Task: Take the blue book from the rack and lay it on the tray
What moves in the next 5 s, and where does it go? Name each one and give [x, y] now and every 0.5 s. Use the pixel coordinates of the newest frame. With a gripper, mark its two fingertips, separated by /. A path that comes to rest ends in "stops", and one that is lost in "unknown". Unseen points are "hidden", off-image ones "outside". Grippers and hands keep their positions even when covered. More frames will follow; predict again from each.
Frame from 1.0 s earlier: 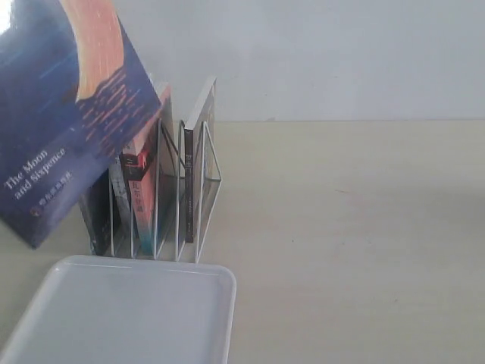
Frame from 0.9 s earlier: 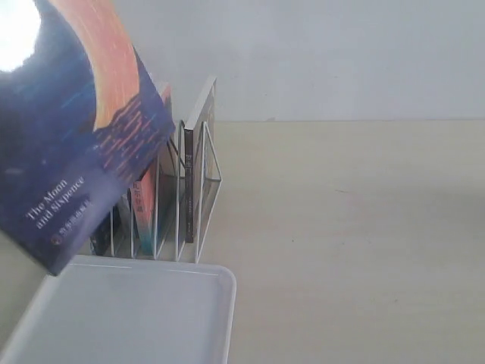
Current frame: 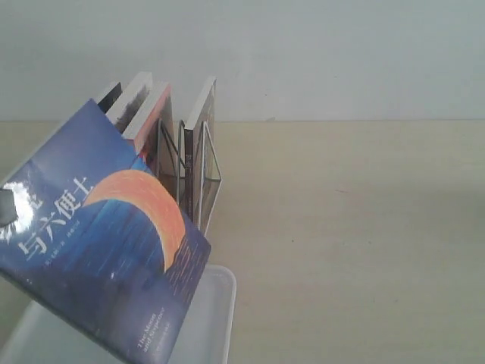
blue book with orange crescent moon: [102, 242] [99, 280] [99, 291] [100, 295] [100, 296] [99, 293] [99, 291] [102, 303] [99, 306] [103, 303] [119, 333]
black robot gripper: [14, 205]/[11, 220] [14, 265]/[11, 280] [15, 282]/[12, 296] [17, 288]/[14, 302] [17, 288]/[14, 302] [16, 285]/[13, 299] [16, 283]/[13, 297] [27, 290]/[22, 305] [33, 281]/[25, 312] [42, 283]/[30, 321] [42, 271]/[24, 309]

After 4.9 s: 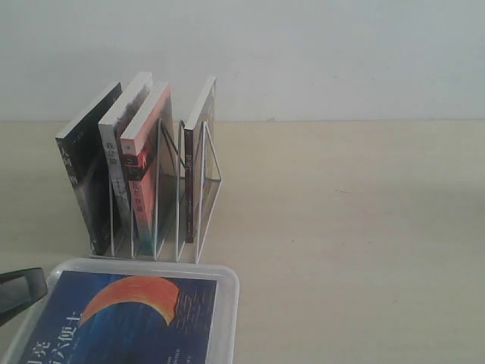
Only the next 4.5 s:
black robot gripper: [44, 281]/[27, 322] [32, 231]/[9, 254] outside outside outside outside outside outside outside outside

